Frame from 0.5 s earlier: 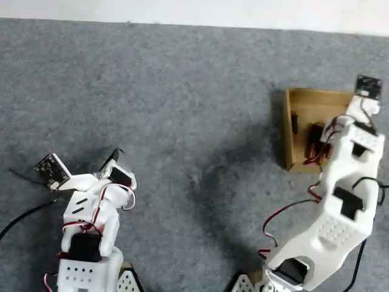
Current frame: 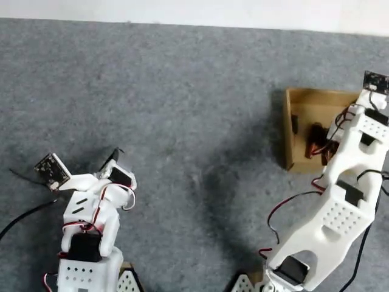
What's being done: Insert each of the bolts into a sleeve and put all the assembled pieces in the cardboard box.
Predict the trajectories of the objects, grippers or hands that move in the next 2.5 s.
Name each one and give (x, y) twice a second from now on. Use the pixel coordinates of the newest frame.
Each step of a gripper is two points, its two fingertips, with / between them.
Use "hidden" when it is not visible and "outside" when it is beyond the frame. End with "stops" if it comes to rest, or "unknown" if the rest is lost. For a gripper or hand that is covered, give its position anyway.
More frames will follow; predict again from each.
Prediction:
left gripper: (122, 152)/(117, 149) (122, 152)/(117, 149) (121, 162)/(116, 160) (124, 190)/(119, 188) (126, 205)/(120, 204) (126, 205)/(120, 204)
right gripper: (333, 137)/(348, 141) (286, 147)/(296, 149) (257, 175)/(262, 175) (242, 196)/(247, 194) (244, 203)/(248, 202) (244, 203)/(248, 202)

